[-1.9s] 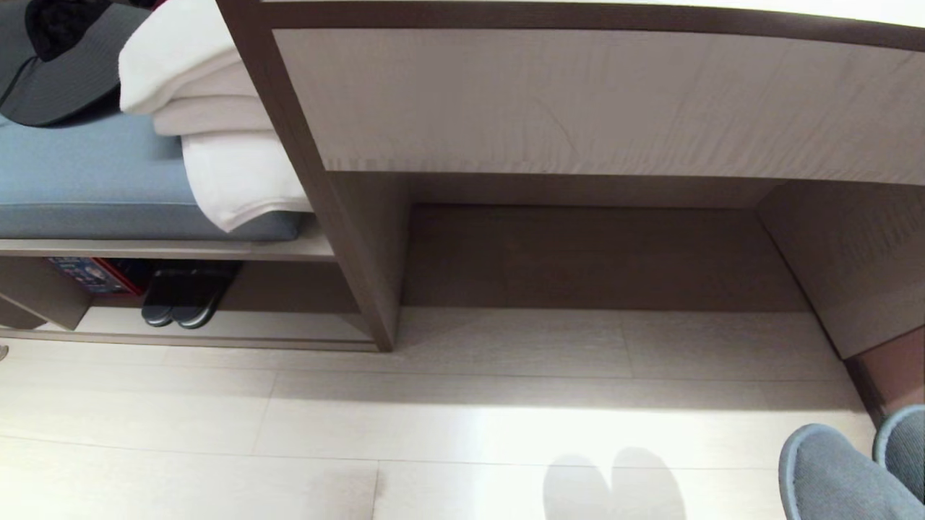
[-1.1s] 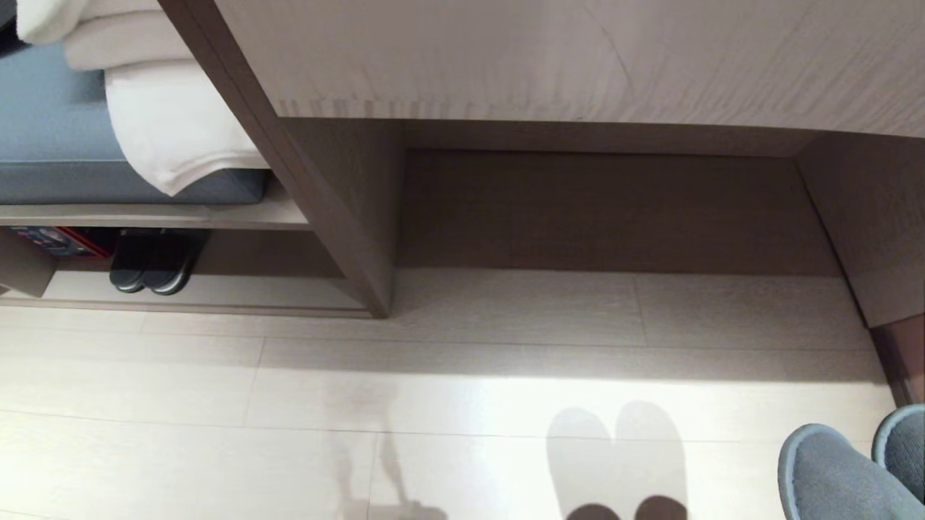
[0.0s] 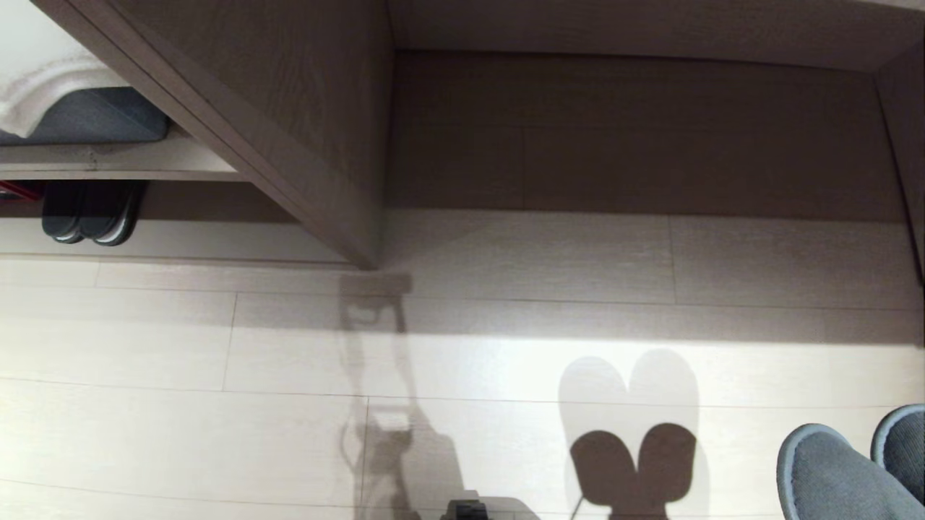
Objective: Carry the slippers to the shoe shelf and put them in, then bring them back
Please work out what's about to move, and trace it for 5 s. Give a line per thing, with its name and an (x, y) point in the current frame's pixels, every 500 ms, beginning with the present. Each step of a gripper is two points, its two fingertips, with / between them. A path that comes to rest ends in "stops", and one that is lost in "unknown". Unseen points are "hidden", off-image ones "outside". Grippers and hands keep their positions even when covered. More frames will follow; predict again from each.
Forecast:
pair of dark grey fabric slippers: (861, 480) (860, 480) (860, 480) (859, 480) (858, 480) (880, 450) (850, 306) (787, 191) (755, 156) (739, 161) (723, 166)
robot's right gripper: outside outside outside outside outside outside (855, 280)/(859, 279) (794, 129)/(797, 129) (718, 151)/(735, 153) (688, 176)/(735, 179) (696, 177)/(761, 177)

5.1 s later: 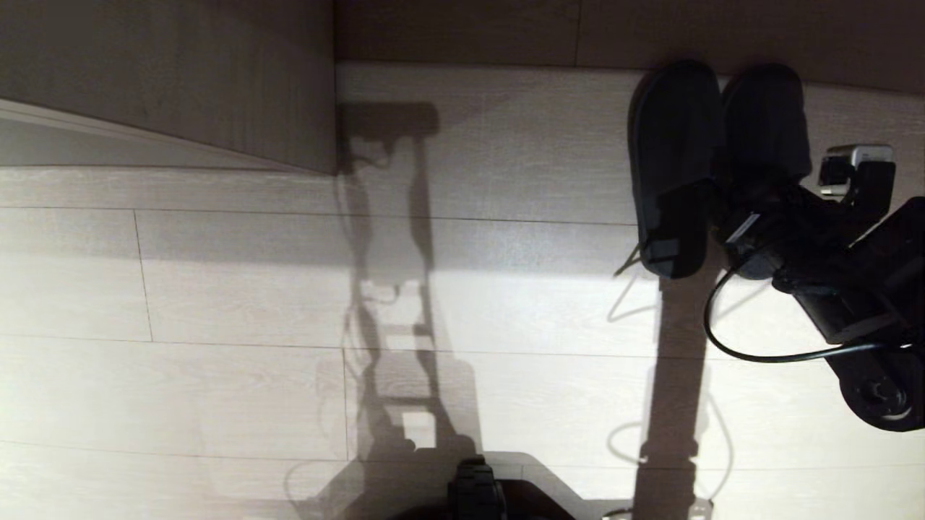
pair of dark grey fabric slippers: (718, 168) (717, 168) (717, 168) (717, 168) (711, 172) (697, 183) (680, 198) (657, 223) (633, 249) (619, 272) (606, 293)
robot's right gripper: (700, 179)/(770, 178) (760, 209)/(820, 202) outside outside outside outside stops

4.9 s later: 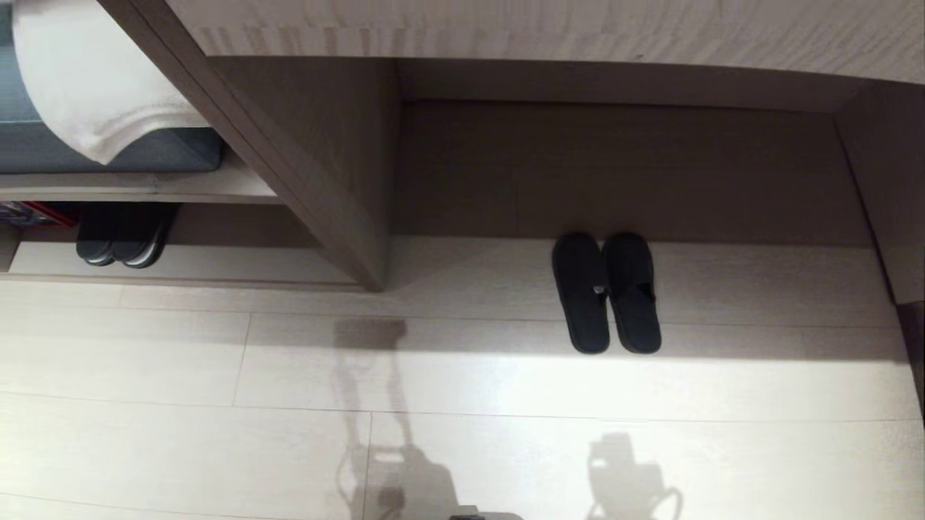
pair of dark grey fabric slippers: (607, 290) (598, 312) (591, 334) (586, 355) (580, 377) (576, 399) (574, 421) (574, 442) (576, 452) (589, 452) (619, 451)

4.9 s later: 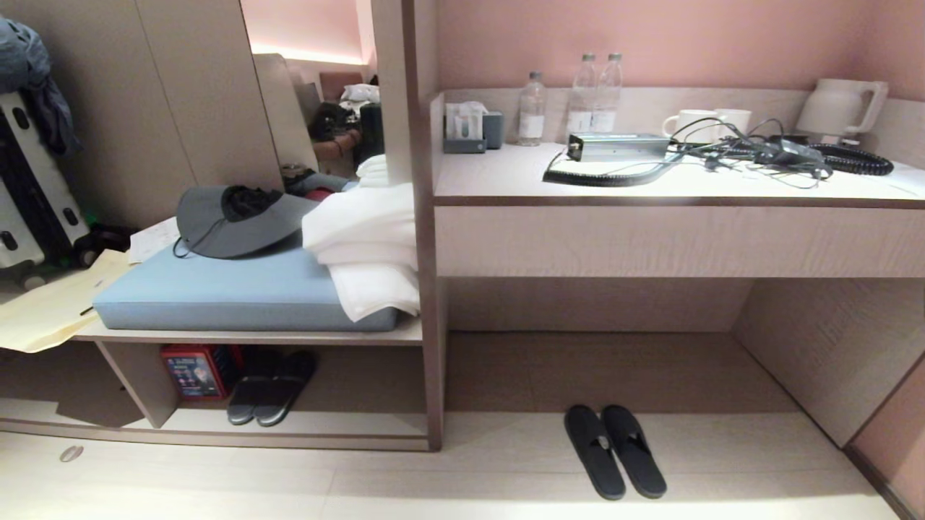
pair of dark grey fabric slippers: (614, 451) (647, 449) (678, 448) (709, 445) (738, 442) (767, 440) (769, 429) (759, 415) (741, 392) (723, 371) (707, 352)

